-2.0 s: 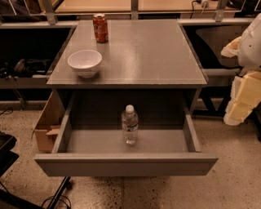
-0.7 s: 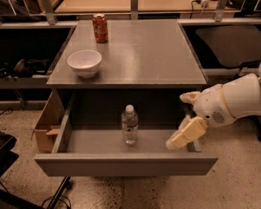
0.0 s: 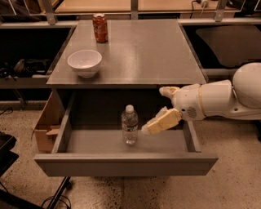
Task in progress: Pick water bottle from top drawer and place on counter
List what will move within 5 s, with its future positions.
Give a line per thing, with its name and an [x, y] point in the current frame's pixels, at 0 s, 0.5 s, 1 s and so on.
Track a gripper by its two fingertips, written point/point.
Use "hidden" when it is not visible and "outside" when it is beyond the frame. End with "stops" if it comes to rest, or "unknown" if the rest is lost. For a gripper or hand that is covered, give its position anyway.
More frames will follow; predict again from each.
clear plastic water bottle: [130, 125] [130, 125] [130, 125] [130, 125] [130, 125] [130, 125] [130, 125] [130, 126] [130, 128] [130, 120] [139, 101]
robot gripper with yellow fingers: [144, 130]/[162, 91] [138, 134]/[156, 95] [133, 134]/[151, 96] [129, 132]/[146, 94] [125, 131]/[141, 92] [123, 132]/[138, 93] [124, 138]/[138, 99] [122, 135]/[134, 107] [122, 128]/[132, 113] [122, 120]/[132, 105] [131, 100]/[140, 85]

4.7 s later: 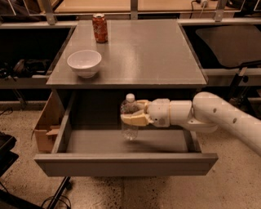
clear plastic water bottle: [130, 118] [144, 92] [158, 67] [160, 38] [155, 22] [152, 33] [150, 40] [150, 44] stops
robot gripper with yellow fingers: [122, 117]/[132, 103] [135, 91]/[144, 77] [148, 65]/[155, 51] [150, 35]/[159, 23] [146, 17]/[157, 7] [143, 28]/[153, 20] [141, 36]/[152, 29] [141, 41]/[152, 34] [141, 41]/[152, 34] [138, 44]/[157, 34] [136, 48]/[163, 33]

